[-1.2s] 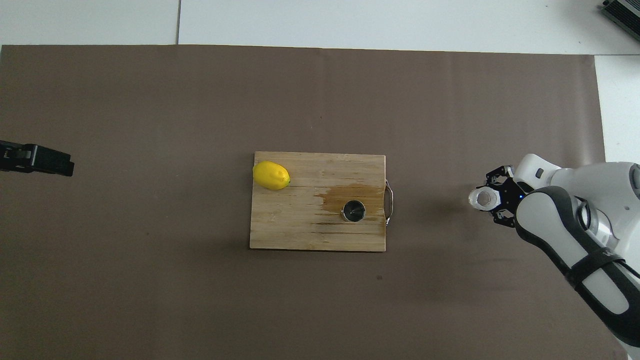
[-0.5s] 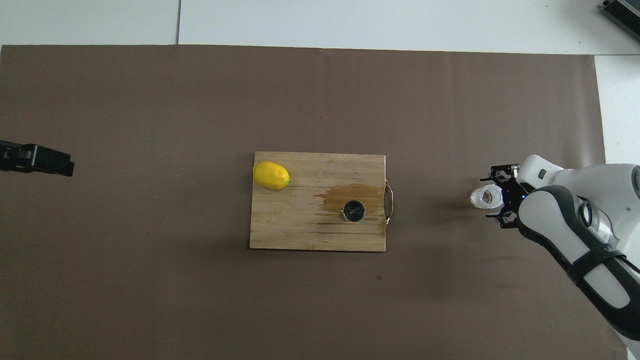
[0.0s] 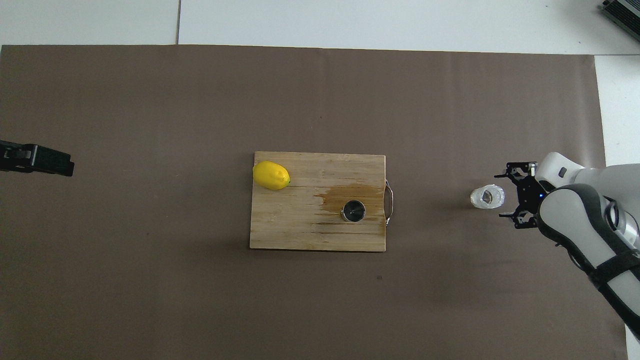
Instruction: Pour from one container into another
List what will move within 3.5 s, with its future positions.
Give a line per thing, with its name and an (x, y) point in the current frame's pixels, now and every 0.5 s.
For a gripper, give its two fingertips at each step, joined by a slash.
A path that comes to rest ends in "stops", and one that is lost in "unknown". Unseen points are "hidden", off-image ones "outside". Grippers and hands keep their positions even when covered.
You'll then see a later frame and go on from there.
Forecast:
robot's right gripper: (496, 177)/(501, 212) (520, 157)/(517, 195) (514, 133)/(497, 171) (530, 136)/(490, 156) (563, 146)/(512, 144) (562, 163)/(509, 153) (579, 171)/(526, 161) (582, 175)/(529, 165)

